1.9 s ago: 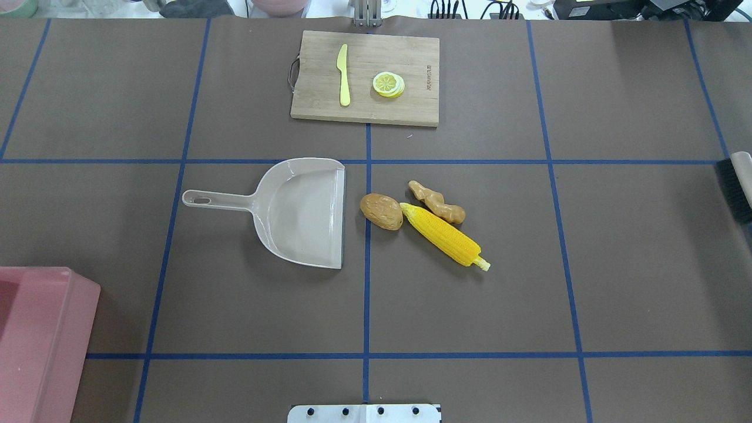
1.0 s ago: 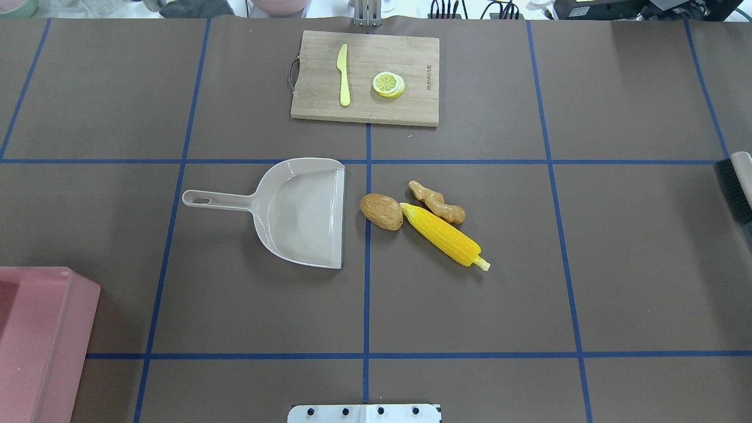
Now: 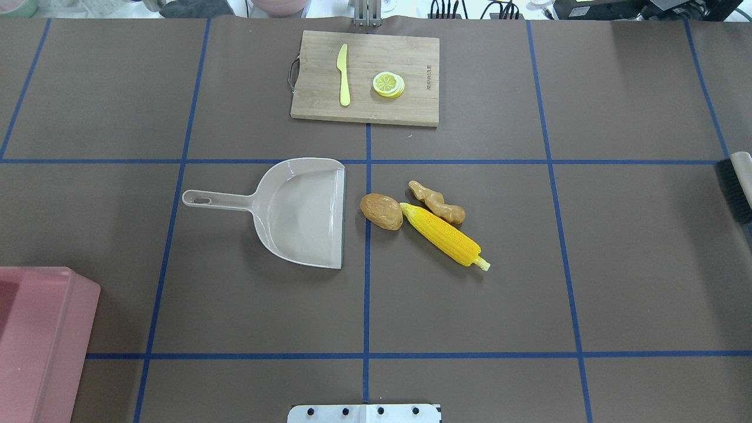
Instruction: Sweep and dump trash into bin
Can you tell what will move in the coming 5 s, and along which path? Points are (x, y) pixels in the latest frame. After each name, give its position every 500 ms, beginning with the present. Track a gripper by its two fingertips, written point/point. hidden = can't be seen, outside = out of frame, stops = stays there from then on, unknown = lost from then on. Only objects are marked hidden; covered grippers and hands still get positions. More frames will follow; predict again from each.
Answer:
white hand brush with black bristles: (740, 190) (740, 190) (741, 190) (741, 190) (741, 190) (741, 190) (741, 190) (744, 191) (738, 188) (735, 175) (734, 167)
robot's left gripper: outside outside outside outside outside outside outside (64, 93)/(100, 118) (139, 116)/(164, 149) (178, 126)/(190, 167) (211, 156)/(212, 201)
robot's right gripper: outside outside outside outside outside outside outside outside outside (751, 223)/outside outside

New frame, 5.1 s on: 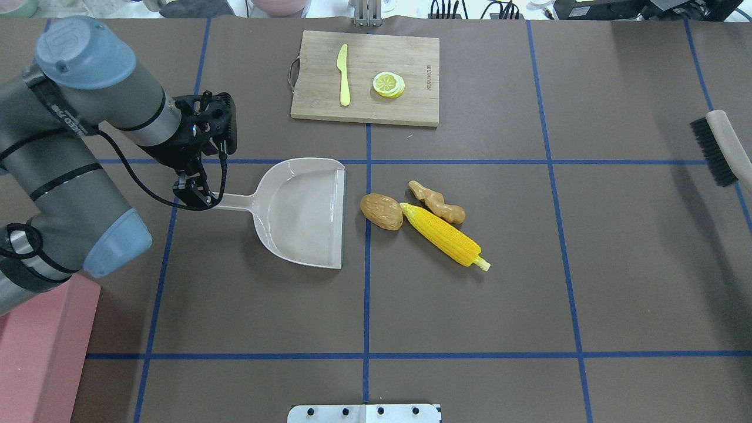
white dustpan: (282, 211) (282, 211) (282, 211) (282, 211) (281, 209) (279, 202) (282, 192) (298, 194) (301, 201) stops
white hand brush with black bristles: (734, 166) (742, 159) (740, 163) (732, 187) (697, 215) (616, 224) (547, 222) (540, 224) (535, 227) (518, 230) (521, 242)
robot's left gripper: (214, 160)/(214, 204) (229, 187)/(226, 231) (229, 197)/(225, 239) (226, 199)/(223, 239) (227, 211)/(226, 227) (224, 206)/(223, 219) (223, 197)/(223, 211) (239, 197)/(238, 211) (240, 204)/(239, 217) stops
robot's right gripper: outside outside outside outside (731, 270)/(739, 269) (624, 274)/(634, 273) (557, 266)/(567, 266) (549, 269)/(560, 270) (535, 271)/(544, 273) (520, 273)/(529, 275) (532, 285)/(540, 286)

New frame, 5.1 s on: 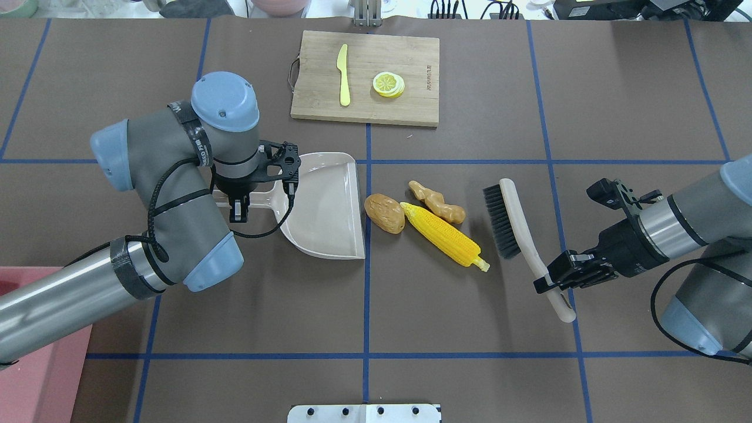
white hand brush with black bristles: (524, 244) (514, 265) (483, 266) (449, 266) (446, 255) (456, 240) (467, 225) (488, 226) (495, 238) (484, 255) (463, 263)
brown potato: (384, 214) (384, 214) (381, 214) (378, 214) (373, 213) (368, 211) (363, 210) stops
yellow corn cob: (445, 236) (445, 236) (429, 238) (412, 239) (405, 239) stops
robot's right gripper: (534, 288)/(542, 290) (523, 307)/(532, 310) (491, 320)/(501, 322) (452, 313)/(463, 316) (408, 304)/(420, 307) (406, 283)/(418, 287) (458, 261)/(470, 266) (491, 268)/(502, 272) (499, 285)/(510, 288) (486, 298)/(496, 300) (465, 307)/(476, 309)

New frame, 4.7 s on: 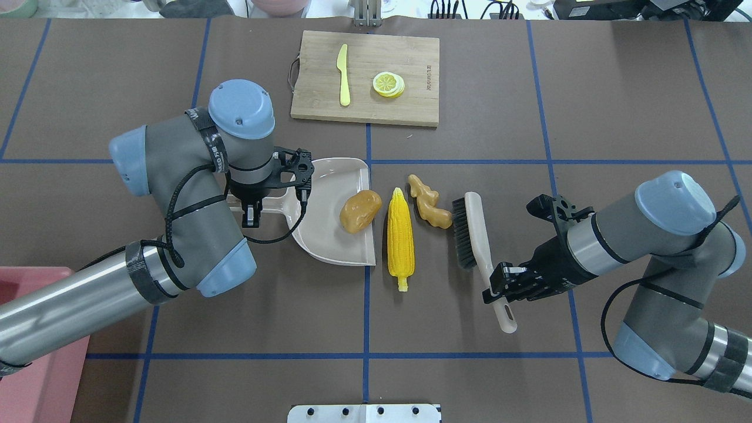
white hand brush with black bristles: (481, 257) (454, 266) (435, 270) (414, 270) (392, 254) (431, 240) (472, 262) (472, 296) (444, 295) (416, 293) (394, 281)
brown potato: (361, 210) (361, 210) (356, 209) (346, 209) (327, 211) stops
yellow corn cob: (401, 239) (400, 239) (391, 241) (379, 242) (366, 237) (384, 232) (391, 230) (391, 230) (390, 230) (386, 227) (372, 220)
ginger root: (429, 203) (419, 203) (409, 203) (398, 202) (387, 199) (392, 195) (396, 192) stops
robot's right gripper: (480, 302)/(491, 304) (457, 310)/(467, 311) (437, 315)/(448, 316) (403, 315)/(415, 316) (385, 303)/(398, 306) (425, 276)/(438, 280) (478, 303)/(491, 307) (471, 342)/(484, 345) (435, 342)/(448, 346) (406, 336)/(420, 339) (383, 325)/(397, 329)

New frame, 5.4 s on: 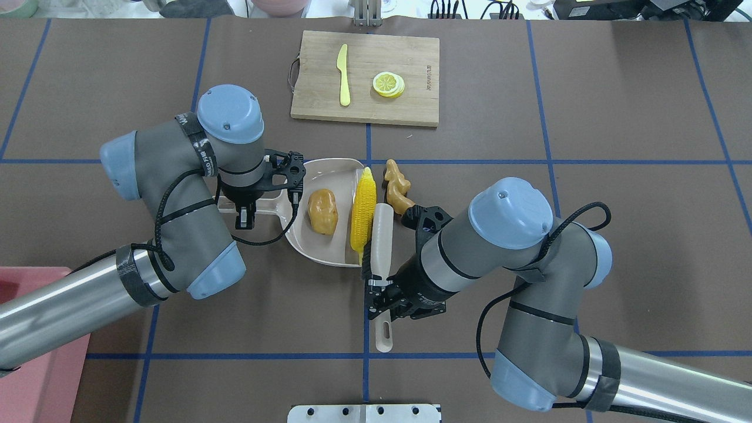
white hand brush with black bristles: (380, 271) (361, 265) (363, 250) (401, 216) (438, 199) (443, 201) (439, 203) (426, 205) (414, 212) (397, 221) (385, 223)
brown potato: (323, 211) (305, 206) (303, 206) (303, 206) (302, 205) (301, 204) stops
yellow corn cob: (363, 215) (333, 209) (330, 208) (330, 208) (328, 207) stops
ginger root: (398, 190) (398, 190) (398, 190) (398, 190) (398, 190) (398, 190) (395, 191) (389, 192) (377, 195) (367, 198) (360, 199)
robot's right gripper: (370, 317)/(384, 320) (351, 310)/(365, 313) (349, 292)/(363, 295) (412, 250)/(425, 254) (452, 235)/(463, 236) (461, 241)/(471, 238) (454, 247)/(464, 245) (438, 247)/(448, 245) (419, 257)/(430, 255) (407, 266)/(418, 264) (392, 271)/(404, 269)

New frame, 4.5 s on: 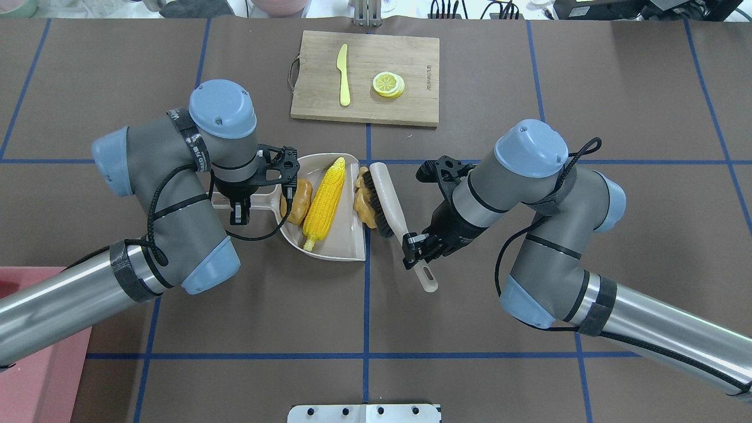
white dustpan: (302, 204) (302, 204) (302, 204) (302, 204) (301, 201) (302, 196) (303, 175) (296, 134) (266, 96) (222, 66) (189, 45)
white hand brush with black bristles: (396, 222) (384, 223) (373, 223) (364, 221) (387, 191) (483, 115) (599, 91) (671, 144) (709, 195) (727, 228) (724, 242)
brown potato: (297, 201) (297, 201) (297, 201) (297, 201) (299, 198) (299, 193) (298, 172) (284, 137) (249, 102) (202, 74) (169, 56)
yellow corn cob: (324, 203) (324, 203) (324, 203) (324, 203) (326, 200) (328, 194) (325, 171) (311, 128) (276, 87) (227, 53) (193, 32)
ginger root: (367, 199) (360, 199) (353, 200) (351, 200) (353, 197) (355, 192) (354, 166) (339, 118) (303, 72) (254, 36) (220, 18)
robot's left gripper: (246, 207)/(245, 220) (246, 207)/(245, 220) (246, 207)/(245, 220) (247, 207)/(246, 220) (249, 205)/(249, 218) (252, 198)/(251, 212) (251, 182)/(251, 195) (239, 157)/(243, 170) (219, 141)/(226, 153) (170, 121)/(179, 132) (135, 107)/(145, 118)
robot's right gripper: (406, 266)/(417, 264) (391, 271)/(403, 270) (374, 269)/(387, 269) (363, 267)/(376, 268) (377, 238)/(391, 241) (483, 156)/(495, 160) (602, 126)/(616, 130) (675, 185)/(689, 186) (732, 247)/(746, 247) (748, 272)/outside (747, 286)/outside

